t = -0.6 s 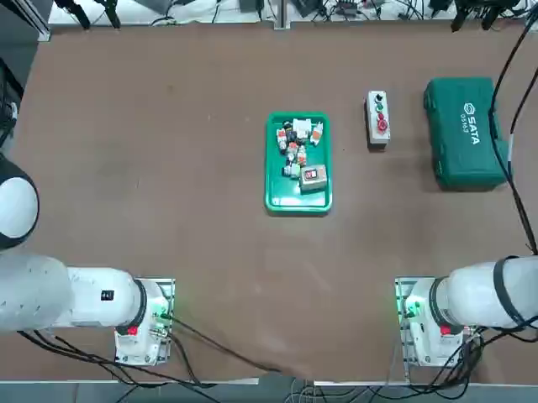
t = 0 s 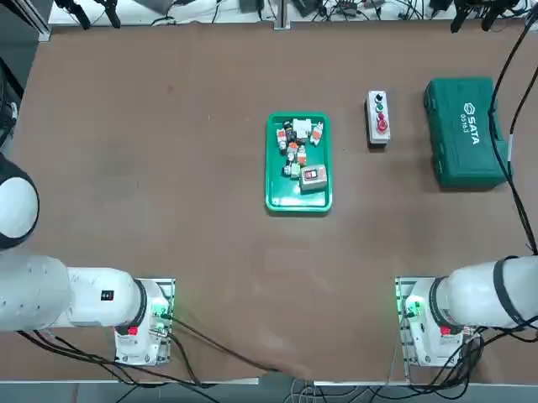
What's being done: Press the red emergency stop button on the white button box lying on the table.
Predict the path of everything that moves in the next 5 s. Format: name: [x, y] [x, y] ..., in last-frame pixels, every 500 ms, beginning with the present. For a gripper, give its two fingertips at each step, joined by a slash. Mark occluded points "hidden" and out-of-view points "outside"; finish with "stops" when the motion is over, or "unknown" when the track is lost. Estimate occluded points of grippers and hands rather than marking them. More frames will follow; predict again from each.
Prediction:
right gripper: [453, 32]/[484, 30] [451, 35]/[482, 34] [448, 41]/[475, 40] [452, 48]/[464, 48] [439, 62]/[446, 62] [419, 79]/[426, 80] [400, 100]/[405, 102] [387, 116]/[392, 118] [382, 123]/[386, 124] stops

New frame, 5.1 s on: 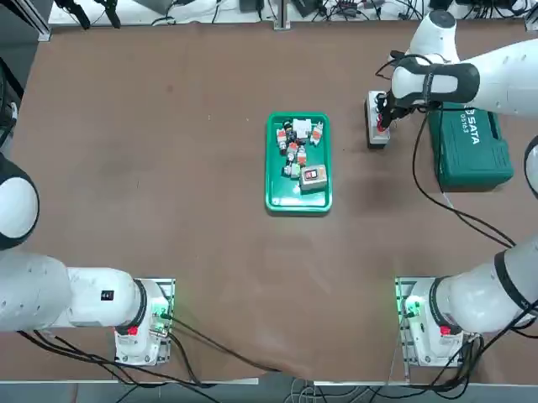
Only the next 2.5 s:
right gripper: [380, 126]/[384, 128] [379, 127]/[383, 128] [381, 124]/[385, 126] [399, 96]/[411, 99] [417, 69]/[437, 73] [426, 55]/[450, 60]

